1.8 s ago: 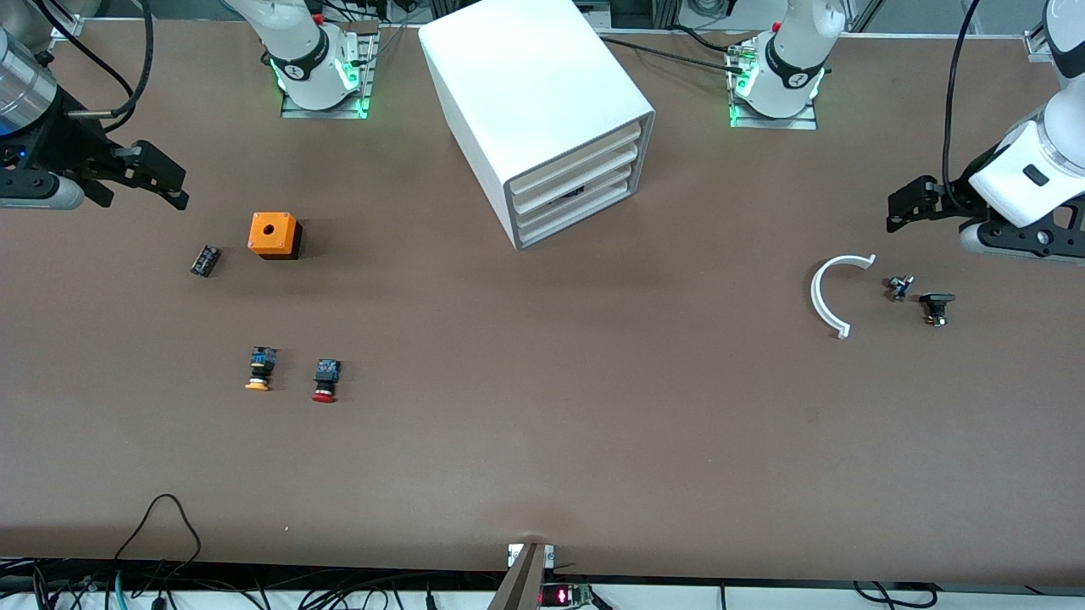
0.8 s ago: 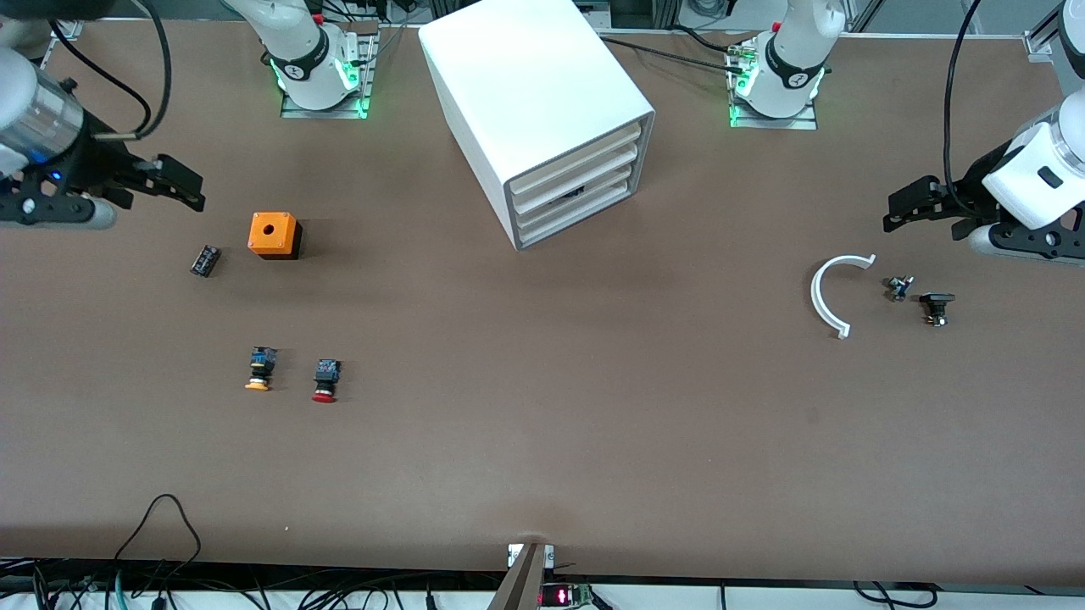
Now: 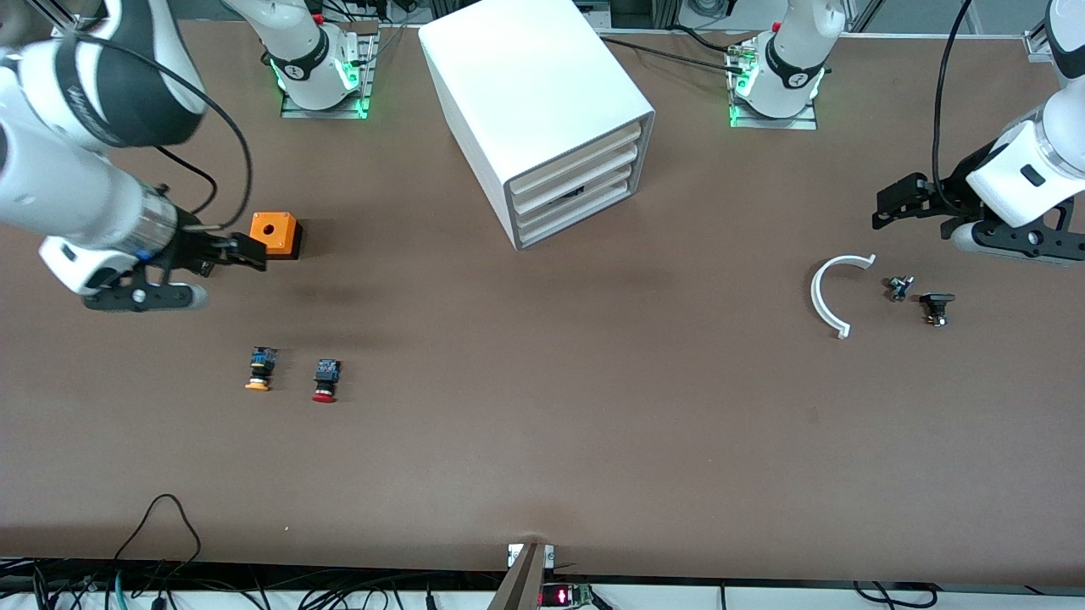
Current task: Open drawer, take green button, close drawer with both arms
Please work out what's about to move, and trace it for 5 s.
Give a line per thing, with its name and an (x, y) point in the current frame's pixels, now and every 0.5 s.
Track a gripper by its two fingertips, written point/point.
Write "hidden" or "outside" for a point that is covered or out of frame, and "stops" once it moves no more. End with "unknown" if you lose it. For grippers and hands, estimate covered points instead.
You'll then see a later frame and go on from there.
white drawer: (559, 183) (559, 183) (559, 183) (559, 183) (559, 183) (559, 183) (559, 183) (559, 183) (572, 196) (587, 212) (588, 216)
robot's left gripper: (875, 222)/(938, 232) (802, 175)/(850, 192) (752, 178)/(781, 209) (676, 222)/(688, 251) (620, 206)/(626, 229) (603, 194)/(605, 210) (591, 180)/(593, 195) (588, 183)/(589, 187) (602, 203)/(603, 207) (623, 232)/(623, 236) (625, 238)/(627, 246)
robot's right gripper: (204, 267)/(262, 266) (271, 278)/(328, 277) (320, 274)/(374, 279) (349, 276)/(401, 283) (374, 281)/(423, 297) (414, 281)/(461, 303) (435, 284)/(480, 311) (460, 287)/(502, 318) (480, 284)/(517, 321) (511, 281)/(541, 321) (558, 261)/(586, 300)

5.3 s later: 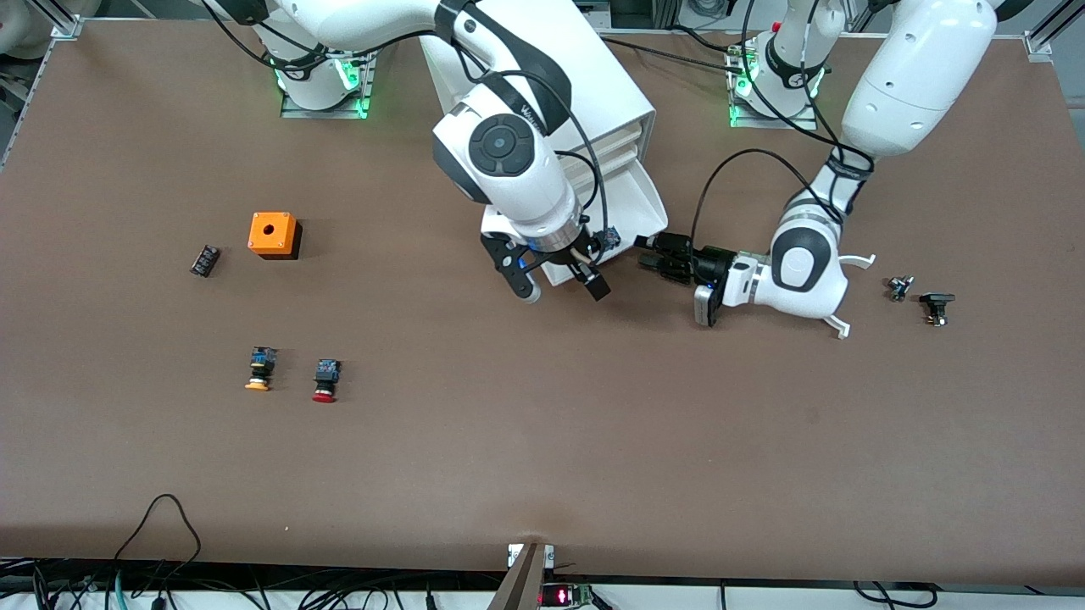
green push button: (598, 242) (598, 242) (598, 242) (598, 243) (597, 248) (598, 252) (583, 271) (529, 311) (447, 353) (391, 373) (376, 377)
robot's left gripper: (635, 242)/(639, 258) (691, 247)/(710, 267) (777, 242)/(815, 262) (875, 240)/(935, 256) (886, 268)/(947, 280) (877, 274)/(939, 270) (824, 288)/(880, 276) (741, 315)/(786, 299) (655, 303)/(694, 284) (619, 283)/(657, 264) (591, 259)/(630, 242)
robot's right gripper: (570, 253)/(598, 292) (590, 233)/(618, 269) (589, 221)/(618, 254) (589, 222)/(616, 254) (597, 236)/(610, 252) (606, 239)/(618, 254) (595, 254)/(609, 269) (530, 297)/(549, 307) (440, 340)/(462, 344) (377, 361)/(399, 362) (369, 366)/(390, 367)

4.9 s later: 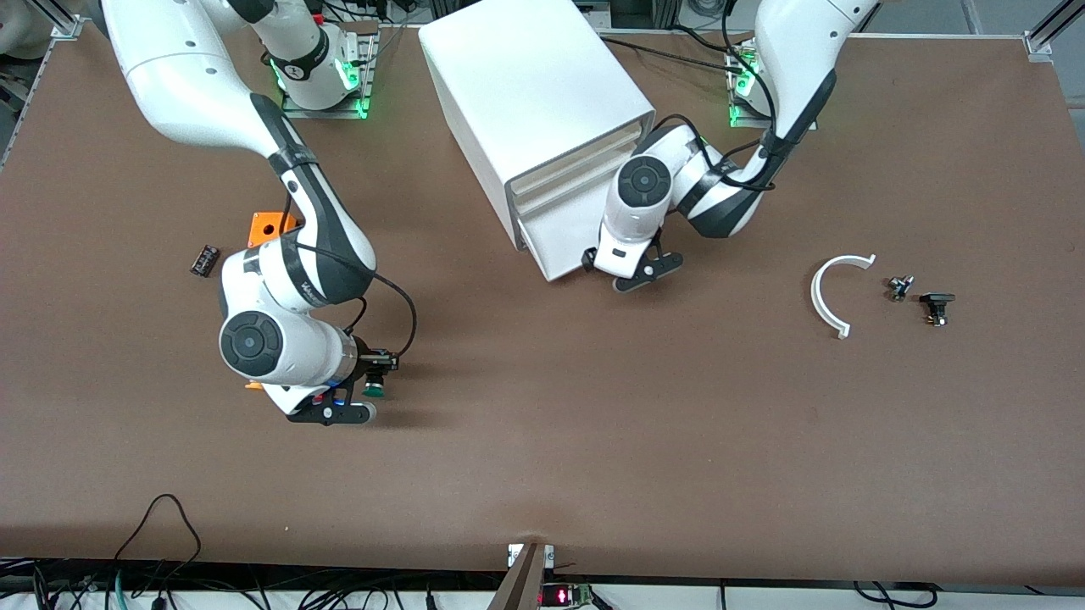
white drawer: (583, 212) (566, 190) (560, 183) stops
robot's left gripper: (597, 265)/(636, 248) (578, 239)/(618, 225) (566, 221)/(605, 206) (564, 218)/(603, 203) (595, 237)/(637, 219) (683, 279)/(732, 266) (782, 282)/(839, 284) (910, 250)/(978, 257) (908, 231)/(977, 238) stops
robot's right gripper: (367, 365)/(387, 366) (375, 370)/(394, 370) (379, 373)/(398, 373) (362, 378)/(402, 378) (334, 386)/(383, 386) (271, 362)/(328, 364) (189, 317)/(251, 323) (133, 261)/(199, 267) (98, 216)/(167, 224) (95, 199)/(163, 207) (101, 199)/(170, 207)

